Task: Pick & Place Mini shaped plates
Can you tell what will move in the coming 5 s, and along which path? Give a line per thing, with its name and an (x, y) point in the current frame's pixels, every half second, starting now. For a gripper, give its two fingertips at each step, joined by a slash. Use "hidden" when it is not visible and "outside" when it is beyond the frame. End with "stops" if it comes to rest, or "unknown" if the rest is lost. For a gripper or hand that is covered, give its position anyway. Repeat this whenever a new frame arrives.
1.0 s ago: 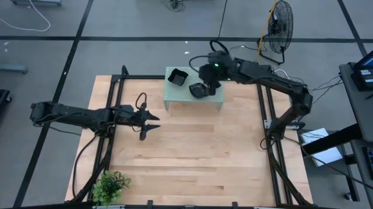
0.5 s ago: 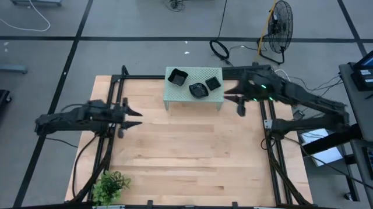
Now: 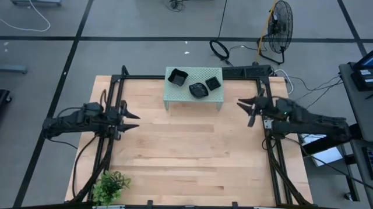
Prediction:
robot's left gripper: (140, 118)/(139, 125) (145, 120)/(144, 127) stops
robot's right gripper: (237, 103)/(238, 100) (231, 110)/(232, 110) (230, 114)/(230, 114) stops

